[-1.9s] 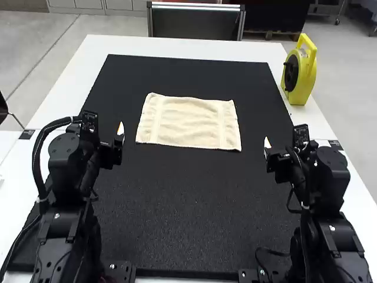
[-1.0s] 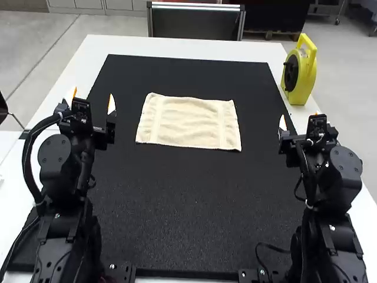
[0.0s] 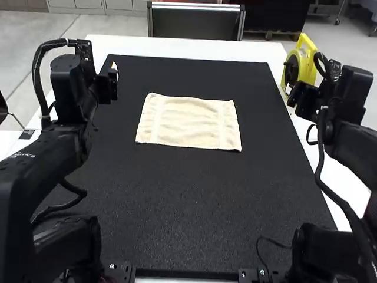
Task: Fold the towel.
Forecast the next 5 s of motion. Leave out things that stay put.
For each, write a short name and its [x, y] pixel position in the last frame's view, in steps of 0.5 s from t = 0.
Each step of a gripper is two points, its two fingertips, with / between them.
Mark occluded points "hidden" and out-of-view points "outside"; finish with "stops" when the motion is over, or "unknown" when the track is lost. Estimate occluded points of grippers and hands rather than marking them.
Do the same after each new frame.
robot's left gripper: [84, 63]/[112, 62] [85, 87]/[113, 86] [96, 89]/[122, 87] [105, 92]/[127, 91] [114, 96]/[134, 96] [120, 90]/[139, 91] [130, 88]/[146, 89] [131, 86]/[147, 87] [132, 87]/[148, 87] [135, 92]/[150, 91] [139, 89]/[154, 88]
robot's right gripper: [290, 82]/[315, 88] [258, 107]/[280, 110] [245, 113]/[265, 116] [241, 105]/[260, 107] [237, 106]/[255, 108] [235, 103]/[252, 105] [233, 95]/[249, 97] [234, 92]/[250, 94] [233, 95]/[248, 97] [232, 93]/[247, 95] [231, 92]/[247, 93]

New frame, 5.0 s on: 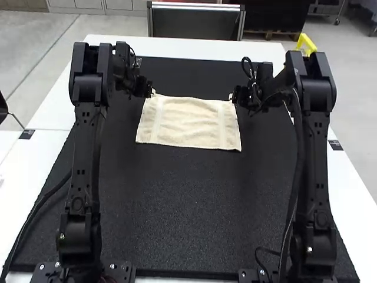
robot's left gripper: [139, 89]/[154, 88] [140, 94]/[154, 94] [142, 93]/[157, 93] [144, 93]/[158, 93] [144, 93]/[158, 93] [145, 93]/[157, 93] [146, 93]/[156, 93] [146, 95]/[153, 95] [147, 94]/[148, 94] stops
robot's right gripper: [231, 92]/[247, 93] [229, 94]/[244, 95] [225, 96]/[239, 97] [224, 96]/[239, 97] [223, 95]/[238, 97] [224, 95]/[236, 96] [225, 96]/[232, 97] [226, 96]/[231, 97] [227, 97]/[227, 97] [228, 97]/[228, 97] [230, 99]/[230, 99]

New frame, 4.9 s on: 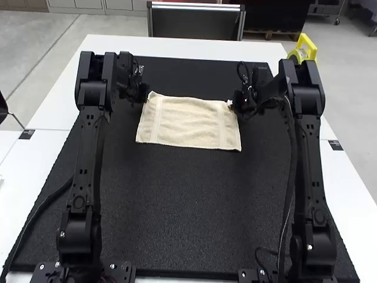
robot's left gripper: [147, 94]/[147, 94] [147, 83]/[147, 83] [147, 91]/[147, 91] [147, 91]/[147, 91] [146, 92]/[146, 92] [145, 86]/[145, 86] [145, 97]/[145, 97] [144, 91]/[144, 91] [142, 96]/[142, 96] stops
robot's right gripper: [230, 99]/[230, 99] [230, 100]/[230, 100] [230, 98]/[230, 98] [232, 84]/[232, 84] [234, 93]/[234, 93] [236, 94]/[236, 94] [237, 93]/[237, 93] [241, 97]/[241, 97] [246, 102]/[246, 102] stops

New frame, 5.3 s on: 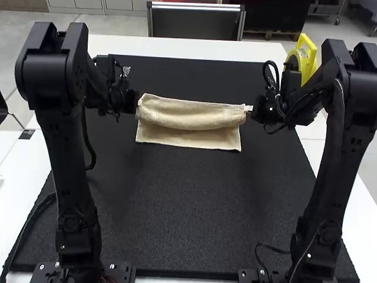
cream towel: [190, 123] [188, 125] [187, 126] [186, 130] stops
robot's left gripper: [140, 100]/[140, 100] [139, 103]/[139, 103] [135, 103]/[136, 103] [131, 106]/[137, 106] [121, 108]/[140, 109] [119, 108]/[138, 109] [117, 99]/[137, 100] stops
robot's right gripper: [247, 104]/[247, 104] [248, 107]/[248, 107] [247, 106]/[250, 107] [246, 106]/[252, 108] [241, 113]/[254, 119] [239, 116]/[253, 122] [232, 128]/[245, 134] [232, 125]/[245, 131] [229, 123]/[242, 128] [231, 127]/[236, 128] [233, 127]/[233, 127]

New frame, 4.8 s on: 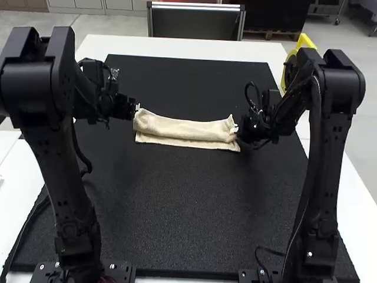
cream towel: [186, 131] [187, 129] [183, 127] [179, 125] [175, 123] [169, 123] [166, 123] [162, 122] [160, 121] [159, 123] [158, 126]
robot's left gripper: [118, 101]/[138, 102] [119, 106]/[138, 107] [120, 112]/[139, 113] [118, 107]/[137, 108] [103, 106]/[124, 105] [99, 108]/[120, 107] [98, 110]/[120, 109] [98, 109]/[120, 108] [91, 110]/[114, 108] stops
robot's right gripper: [233, 127]/[233, 127] [234, 116]/[234, 116] [224, 104]/[224, 104] [207, 100]/[207, 100] [187, 94]/[187, 94] [172, 97]/[172, 97] [166, 98]/[166, 98] [155, 94]/[155, 94] [150, 95]/[150, 95] [141, 94]/[148, 94] [140, 94]/[153, 95]

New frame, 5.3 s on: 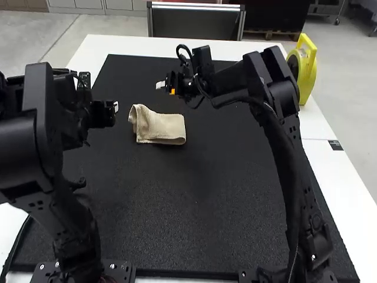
robot's left gripper: [92, 104]/[115, 101] [102, 79]/[127, 76] [98, 59]/[127, 56] [88, 73]/[118, 69] [83, 74]/[115, 72] [77, 77]/[111, 76] [68, 83]/[104, 82] [65, 80]/[103, 80] [71, 82]/[107, 83] [78, 86]/[113, 88] [84, 111]/[116, 111]
robot's right gripper: [157, 83]/[170, 85] [184, 46]/[199, 49] [209, 39]/[227, 39] [232, 65]/[251, 67] [238, 78]/[259, 78] [254, 73]/[278, 73] [272, 71]/[298, 69] [283, 72]/[315, 66] [282, 90]/[314, 80] [283, 110]/[313, 109] [278, 134]/[307, 131]

